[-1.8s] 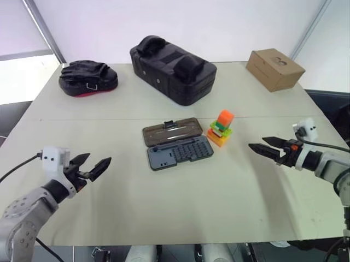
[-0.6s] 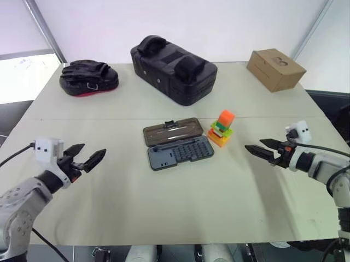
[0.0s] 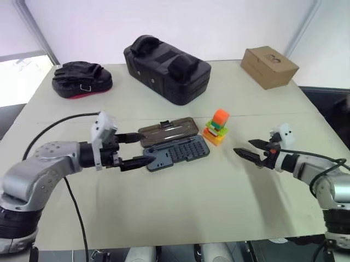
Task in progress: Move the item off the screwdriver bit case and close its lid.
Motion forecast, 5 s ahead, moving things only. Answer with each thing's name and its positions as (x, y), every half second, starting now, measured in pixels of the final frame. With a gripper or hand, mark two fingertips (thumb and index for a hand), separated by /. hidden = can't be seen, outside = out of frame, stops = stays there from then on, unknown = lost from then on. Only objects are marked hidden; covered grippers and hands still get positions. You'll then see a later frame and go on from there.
colorful toy block tower: (220, 128) (220, 128) (220, 123) (249, 107) (286, 109) (286, 119) (289, 126) (293, 127) (297, 129) stops
left gripper: (145, 136)/(156, 158) (146, 141)/(157, 160) (145, 141)/(157, 161) (149, 134)/(161, 155) (158, 131)/(171, 154) (163, 133)/(175, 156) (153, 131)/(165, 152) (139, 124)/(153, 141) (132, 118)/(146, 133) (145, 119)/(156, 134) (151, 124)/(155, 131)
right gripper: (248, 141)/(234, 149) (225, 136)/(211, 144) (224, 134)/(213, 139) (250, 119)/(241, 123) (286, 119)/(277, 122) (297, 125)/(285, 130) (321, 127)/(305, 134) (294, 106)/(276, 116) (242, 122)/(229, 138) (224, 131)/(212, 150) (228, 134)/(214, 151)
human hand: outside outside (345, 142)/(349, 148) (320, 110)/(319, 108) outside outside outside outside outside outside outside

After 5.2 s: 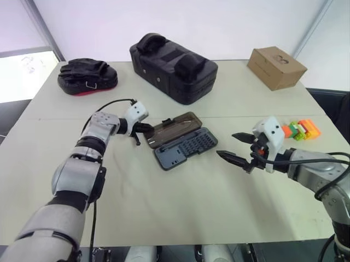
screwdriver bit case: (180, 140) (180, 157) (180, 174) (179, 175) stops
left gripper: (153, 127)/(154, 130) (156, 135)/(157, 138) (159, 141)/(161, 146) (157, 135)/(160, 145) (154, 129)/(159, 144) (151, 134)/(156, 150) (152, 166)/(154, 175) (154, 191)/(153, 194) (157, 189)/(156, 193) stops
right gripper: (231, 135)/(216, 151) (230, 139)/(216, 158) (227, 145)/(215, 167) (227, 145)/(217, 167) (228, 145)/(218, 167) (228, 139)/(218, 160) (221, 134)/(211, 154) (214, 134)/(205, 154) (208, 135)/(202, 153) (203, 146)/(201, 154) (202, 148)/(201, 151)

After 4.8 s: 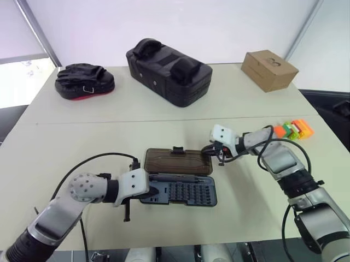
screwdriver bit case: (178, 177) (178, 177) (178, 175) (177, 175) (177, 175) (179, 174) (183, 174) (188, 175) (192, 181) (193, 183) (195, 183)
left gripper: (159, 191)/(157, 194) (160, 190)/(159, 193) (163, 190)/(162, 193) (149, 167)/(148, 169) (129, 144)/(127, 146) (149, 145)/(149, 148) (158, 148)/(158, 151) (165, 150)/(164, 153) (171, 166)/(171, 169) (172, 144)/(172, 146) (180, 146)/(179, 148)
right gripper: (202, 150)/(201, 152) (202, 147)/(201, 150) (203, 144)/(202, 147) (203, 143)/(203, 146) (203, 144)/(203, 146) (204, 138)/(202, 151) (214, 130)/(209, 148) (226, 122)/(218, 142) (246, 112)/(236, 132) (226, 163)/(223, 171) (213, 202)/(213, 205)
human hand: outside outside outside outside (334, 129)/(328, 124) (336, 129)/(329, 124) (336, 126)/(329, 122) (334, 121)/(328, 120) (333, 116)/(328, 117) (336, 126)/(331, 125) (340, 132)/(335, 130)

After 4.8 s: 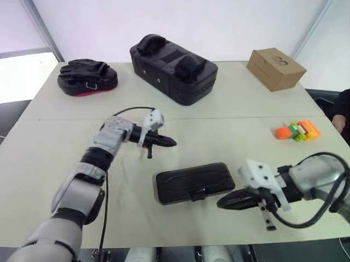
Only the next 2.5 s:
left gripper: (177, 142)/(176, 145) (184, 151)/(183, 153) (192, 159)/(190, 161) (195, 164)/(193, 166) (194, 159)/(193, 161) (196, 152)/(195, 154)
right gripper: (217, 202)/(217, 206) (207, 200)/(207, 203) (198, 198)/(198, 201) (188, 195)/(188, 198) (201, 200)/(201, 203) (224, 210)/(224, 213)
human hand: (340, 132)/(335, 130) (341, 133)/(334, 131) (341, 135)/(334, 131) (339, 136)/(331, 131) (339, 136)/(332, 132) (344, 139)/(337, 135)

